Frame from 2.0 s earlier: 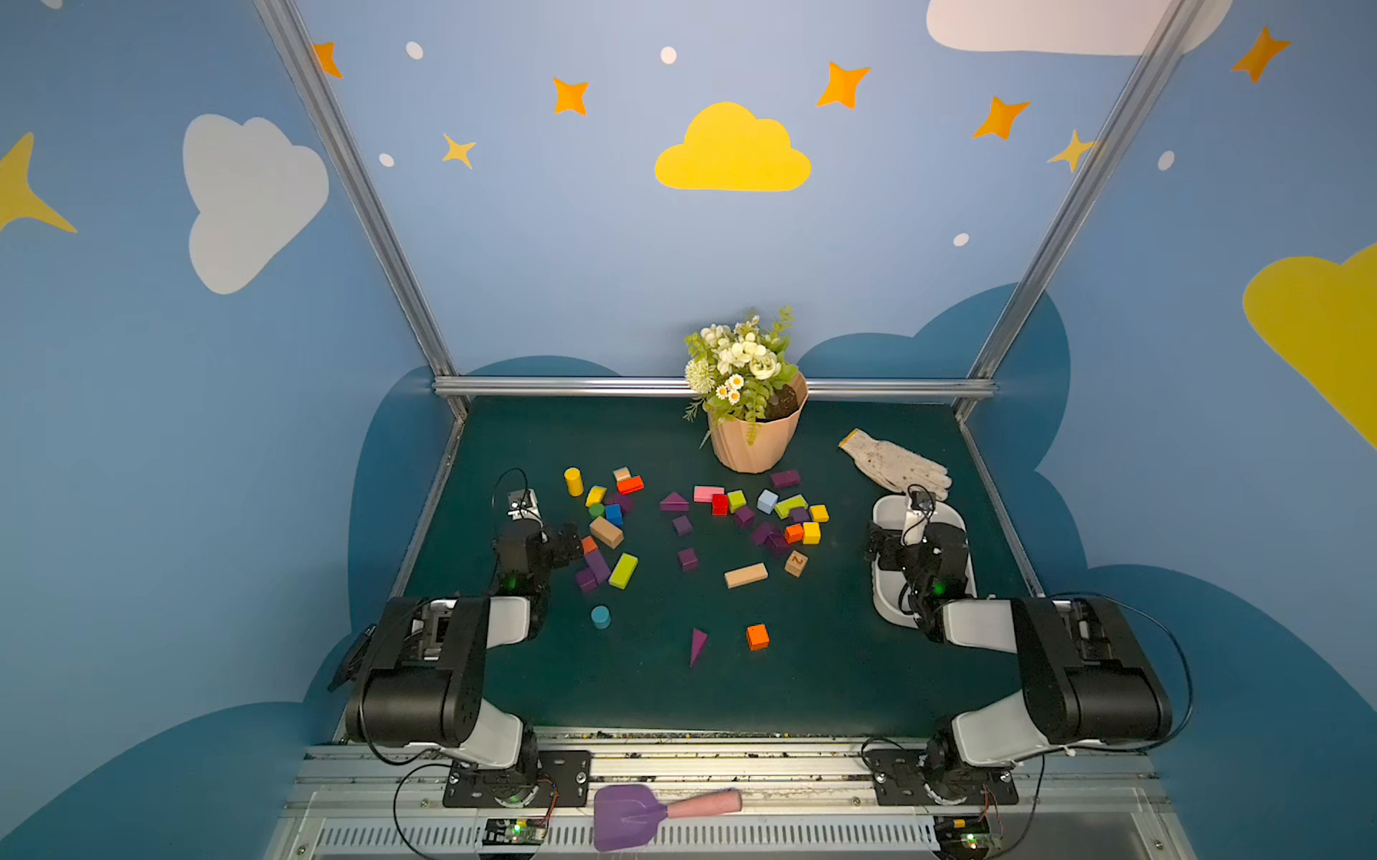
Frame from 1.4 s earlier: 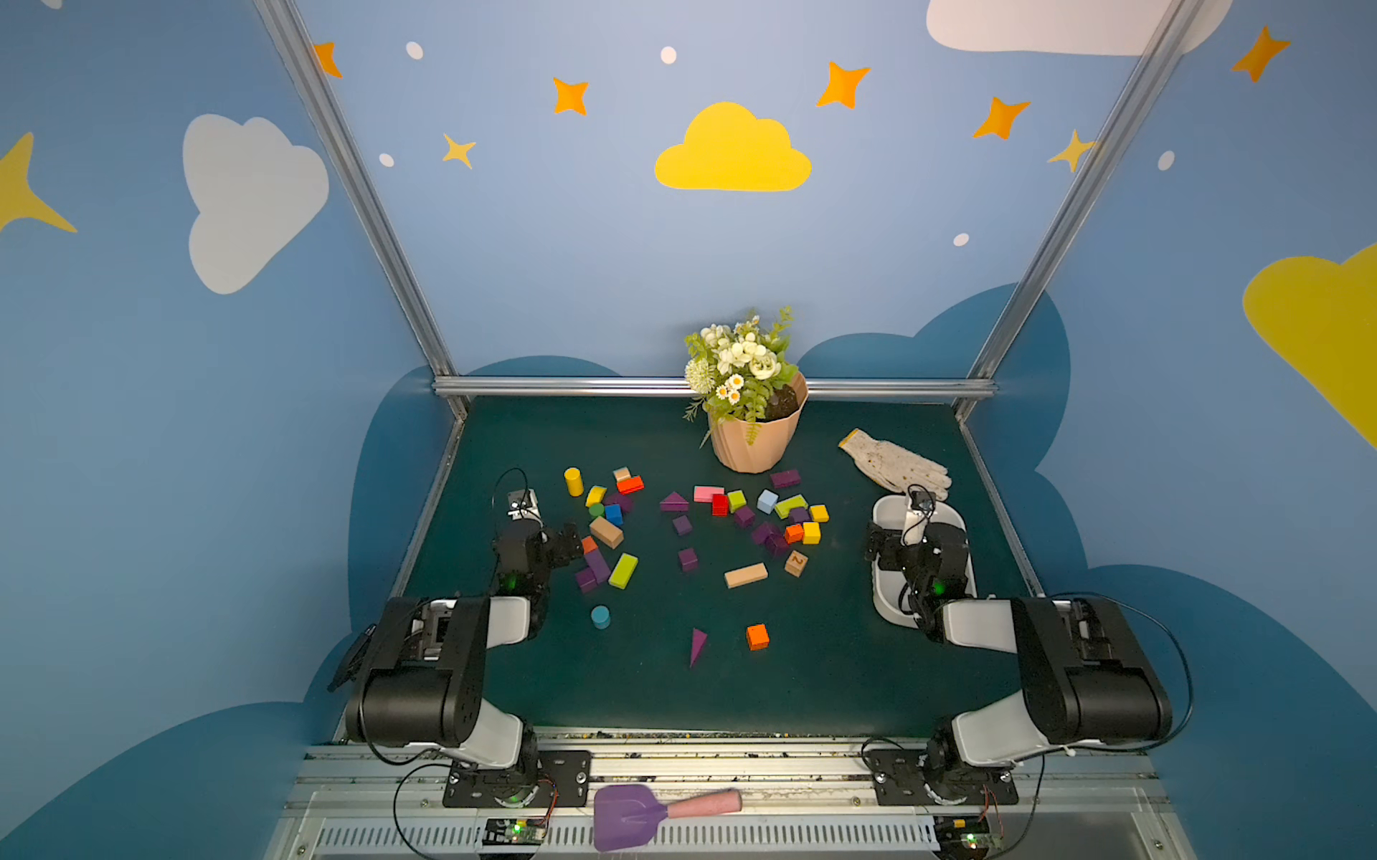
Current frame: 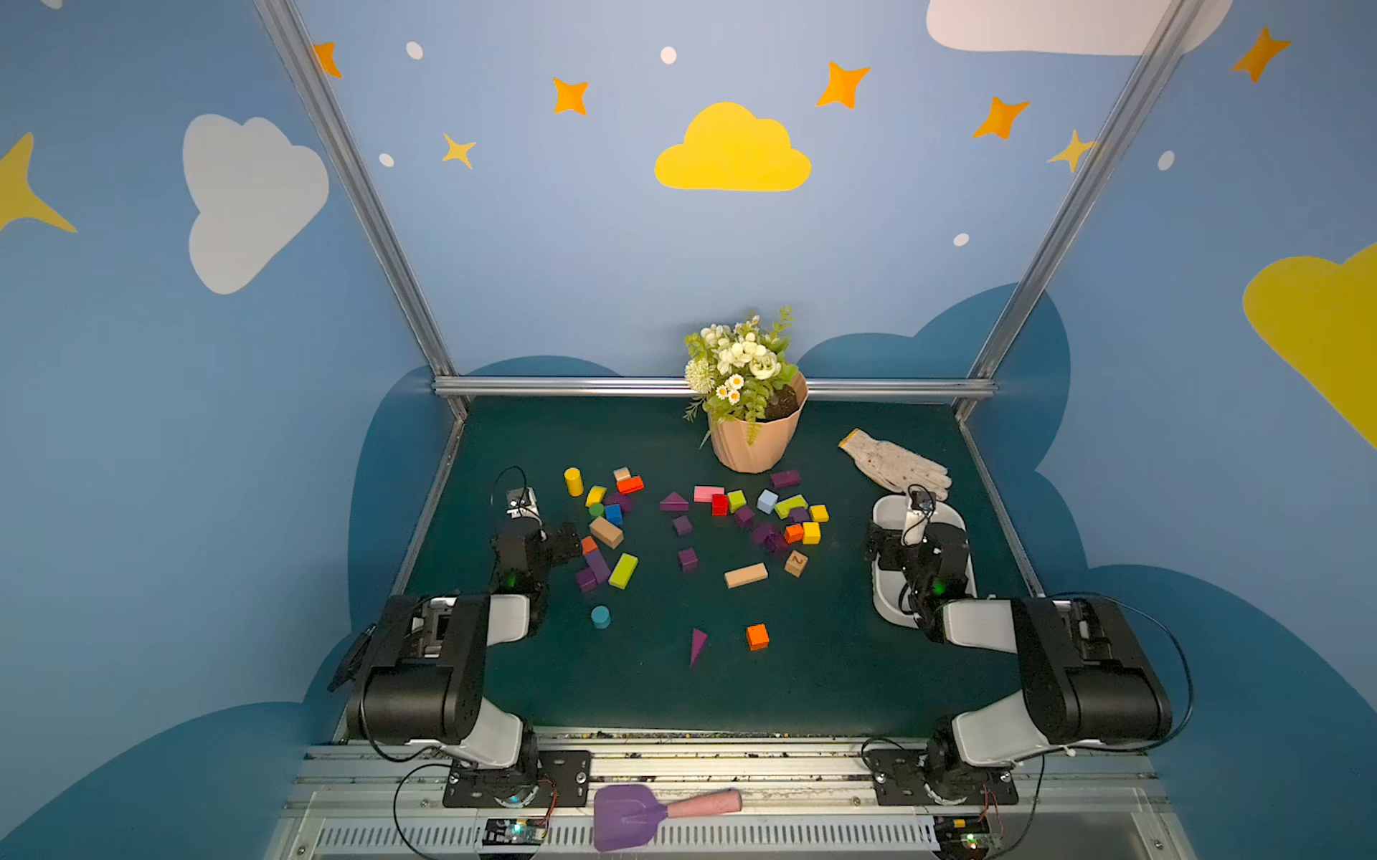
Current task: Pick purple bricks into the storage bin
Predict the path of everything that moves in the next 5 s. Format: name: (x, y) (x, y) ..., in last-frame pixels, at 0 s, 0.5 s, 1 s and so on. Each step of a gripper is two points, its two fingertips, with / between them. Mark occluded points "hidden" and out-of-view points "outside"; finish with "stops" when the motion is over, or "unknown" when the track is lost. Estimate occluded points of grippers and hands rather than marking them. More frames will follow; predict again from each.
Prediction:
left gripper: (572, 527)/(579, 553) (577, 525)/(583, 550) (583, 509)/(588, 537) (584, 489)/(590, 518) (583, 469)/(593, 501) (588, 466)/(602, 507) (600, 488)/(611, 529) (597, 487)/(609, 527) (594, 486)/(608, 526) (587, 486)/(603, 523) (577, 486)/(595, 520)
right gripper: (871, 531)/(867, 557) (867, 529)/(863, 555) (875, 521)/(870, 550) (882, 514)/(876, 545) (886, 505)/(879, 538) (867, 491)/(860, 528) (800, 521)/(799, 560) (756, 556)/(763, 595) (713, 592)/(726, 630) (684, 625)/(708, 655) (680, 655)/(720, 665)

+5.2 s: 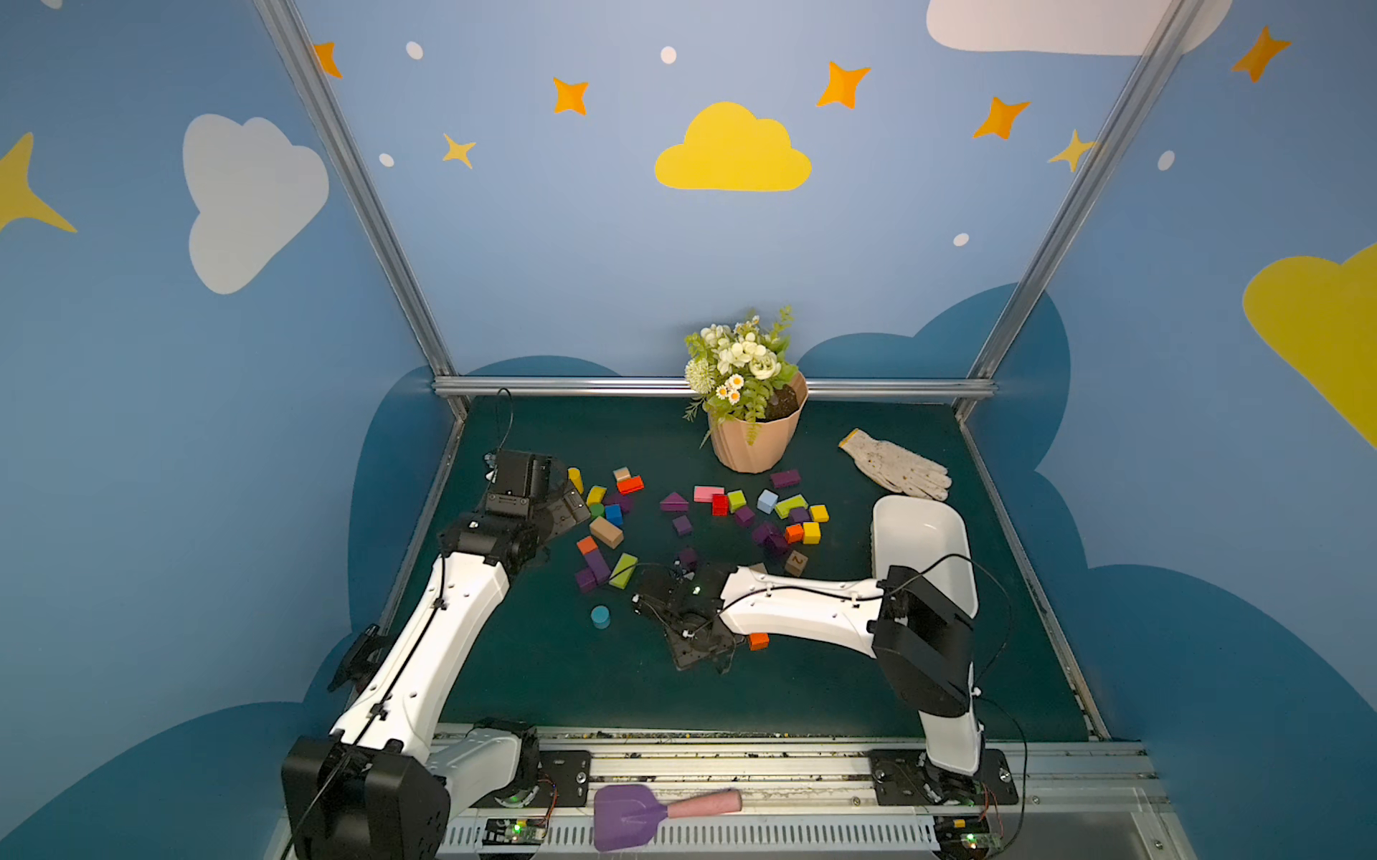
purple triangular brick: hidden hidden hidden hidden hidden (699, 649) (701, 649) (706, 647) (739, 617) (796, 578) (871, 550)
left gripper: (572, 486)/(592, 518) (570, 484)/(589, 518) (570, 484)/(589, 518) (571, 484)/(590, 518) (572, 486)/(592, 518) (572, 486)/(592, 518) (576, 486)/(595, 518) (581, 486)/(598, 518) (595, 489)/(609, 525) (624, 499)/(631, 535) (661, 518)/(658, 555)
right gripper: (678, 666)/(725, 669) (680, 666)/(725, 669) (685, 671)/(725, 671) (688, 673)/(724, 672) (686, 672)/(719, 667) (686, 664)/(712, 660) (688, 662)/(713, 657) (693, 660)/(716, 656) (725, 624)/(746, 622) (784, 578)/(801, 584) (861, 540)/(874, 553)

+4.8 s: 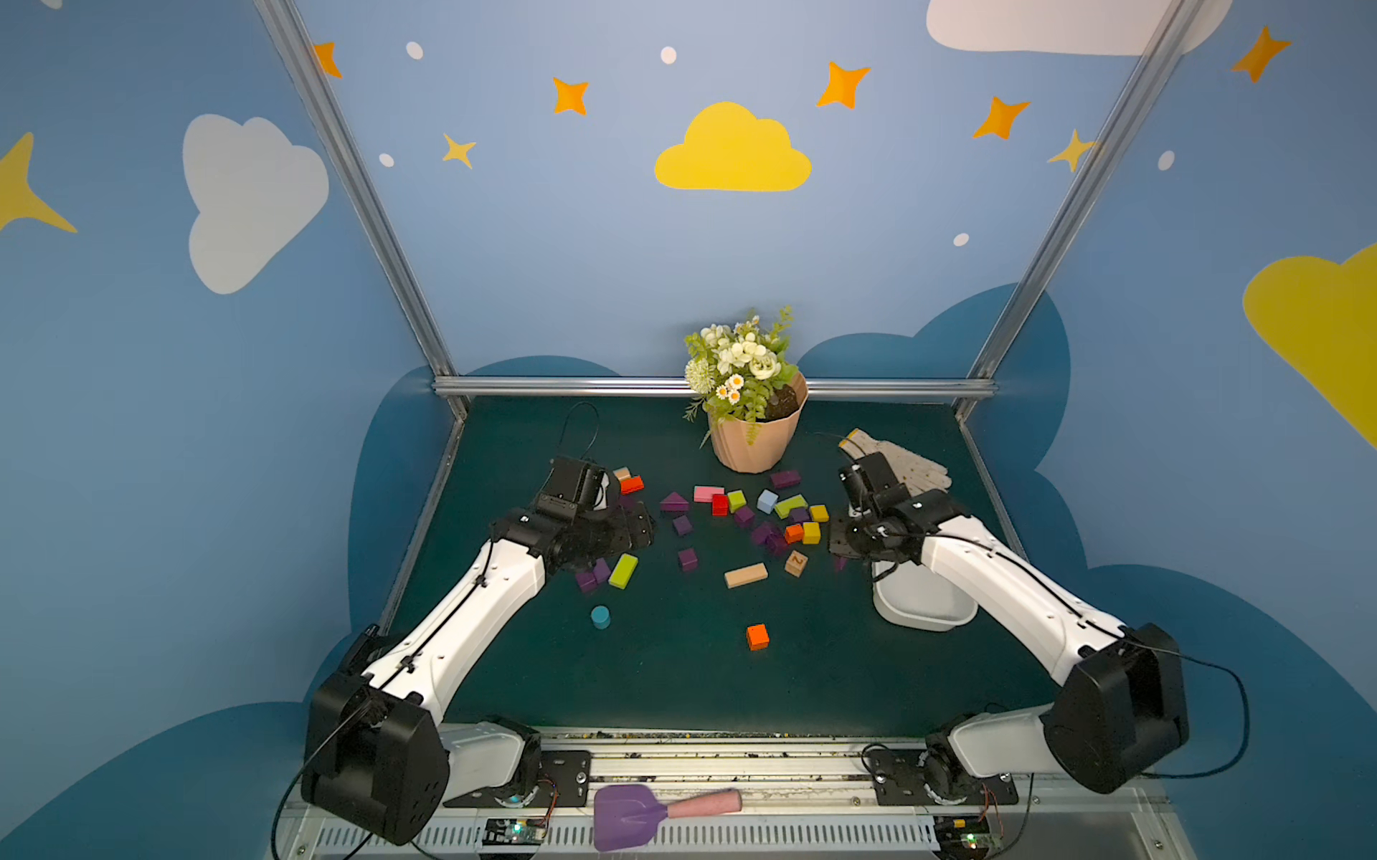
purple triangular brick: (843, 553) (886, 553) (907, 556) (904, 564) (902, 568) (902, 568) (902, 568) hidden hidden hidden hidden
left gripper: (650, 512)/(650, 548) (668, 525)/(666, 562) (680, 534)/(676, 573) (682, 534)/(679, 574) (671, 526)/(670, 567) (650, 512)/(652, 556) (623, 498)/(633, 542) (597, 487)/(612, 528) (574, 484)/(593, 520) stops
right gripper: (833, 544)/(846, 557) (876, 540)/(890, 554) (898, 540)/(915, 557) (893, 544)/(918, 563) (877, 530)/(899, 555) (853, 501)/(856, 534) (775, 517)/(781, 550) (702, 537)/(714, 569) (672, 545)/(686, 575) (665, 551)/(678, 578) (669, 559)/(682, 580)

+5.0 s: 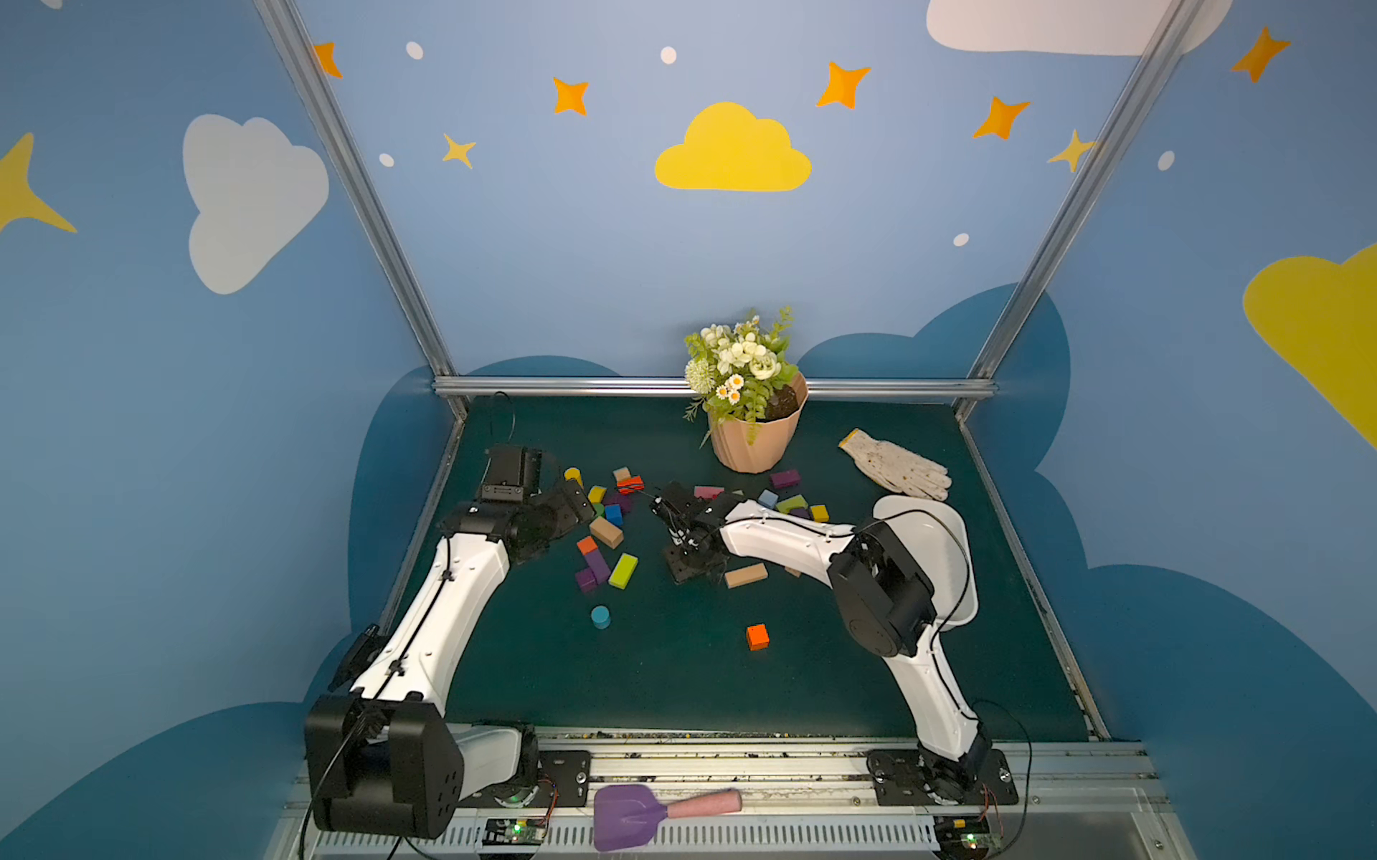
left gripper: (574, 484)/(594, 518) (574, 484)/(594, 518) (578, 484)/(596, 518) (584, 487)/(599, 516) (601, 493)/(608, 518) (636, 507)/(635, 531) (668, 525)/(664, 549) (682, 534)/(678, 563) (684, 535)/(682, 570) (686, 535)/(684, 579) (685, 543)/(683, 590)
right gripper: (669, 559)/(682, 580) (673, 563)/(684, 578) (673, 563)/(684, 578) (675, 560)/(686, 575) (688, 556)/(699, 571) (723, 553)/(733, 568) (762, 547)/(770, 562) (801, 540)/(807, 555) (856, 531)/(861, 548) (886, 534)/(894, 551) (901, 537)/(912, 554)

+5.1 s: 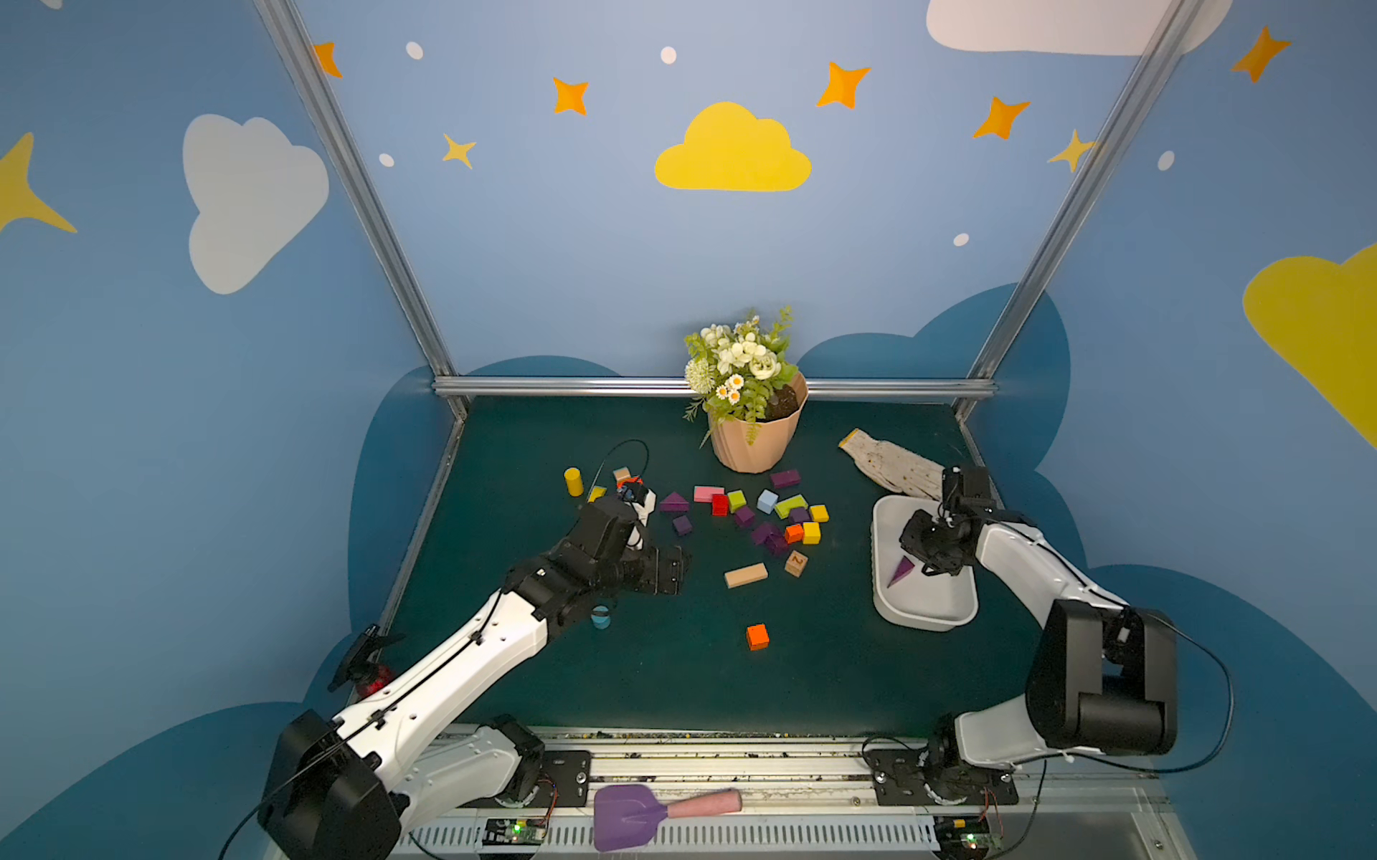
left gripper: (684, 546)/(682, 593) (688, 555)/(676, 600) (688, 555)/(673, 600) (663, 531)/(655, 577) (627, 511)/(629, 552) (602, 508)/(610, 542) (600, 520)/(605, 553) (623, 513)/(619, 549) (691, 501)/(682, 544) (695, 516)/(682, 561) (689, 519)/(676, 563)
right gripper: (902, 537)/(912, 555) (899, 542)/(914, 559) (895, 540)/(919, 563) (881, 523)/(903, 551) (849, 508)/(859, 542) (813, 502)/(816, 543) (800, 505)/(807, 546) (800, 515)/(806, 556) (796, 512)/(803, 550) (779, 519)/(792, 553) (765, 524)/(783, 555)

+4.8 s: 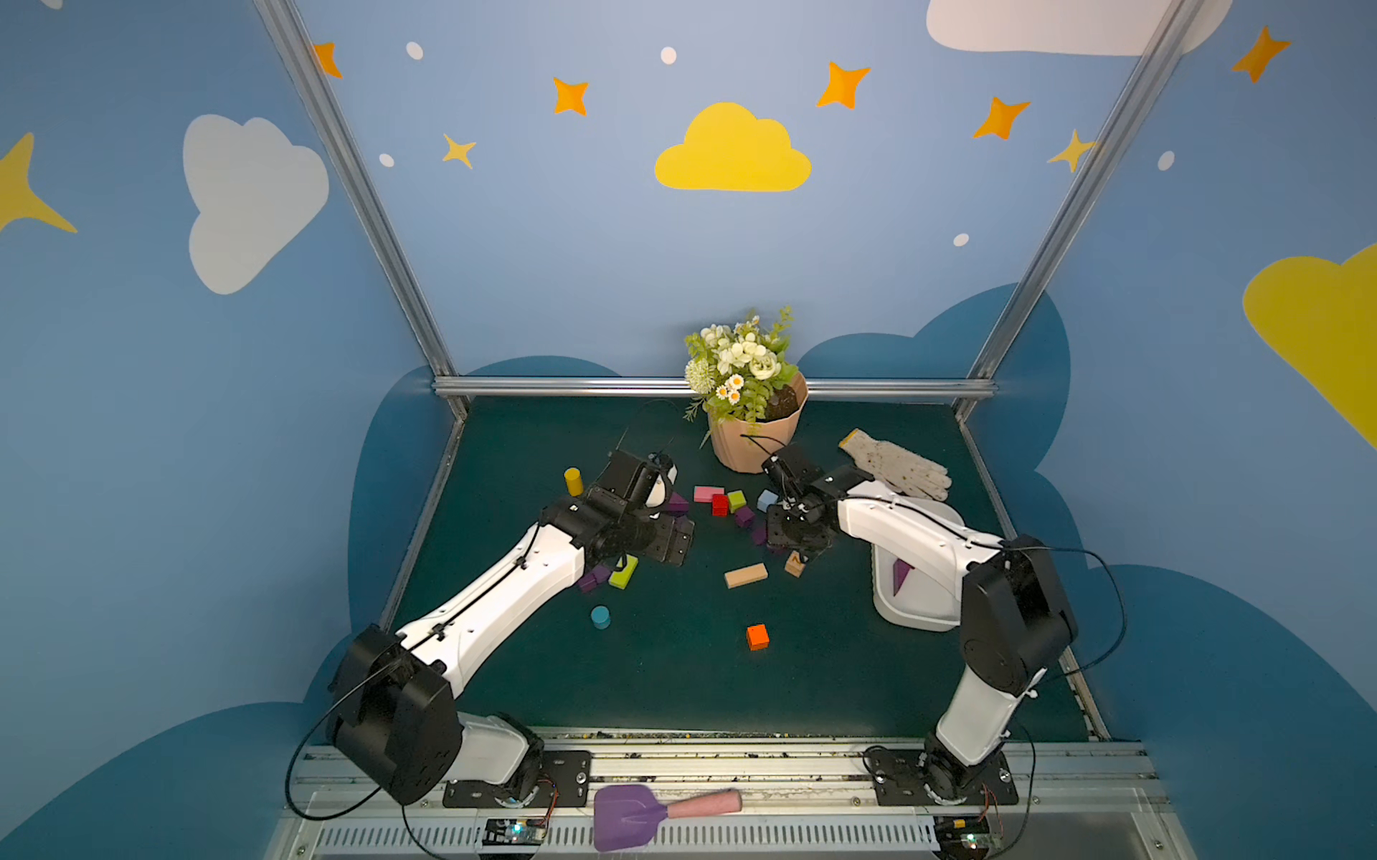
left gripper: (695, 522)/(680, 568) (677, 511)/(669, 553) (666, 500)/(661, 543) stops
right gripper: (768, 522)/(785, 555) (760, 527)/(779, 556) (754, 531)/(773, 559) (747, 533)/(767, 561) (739, 556)/(762, 580) (746, 555)/(768, 576) (748, 549)/(769, 569) (741, 548)/(761, 566) stops

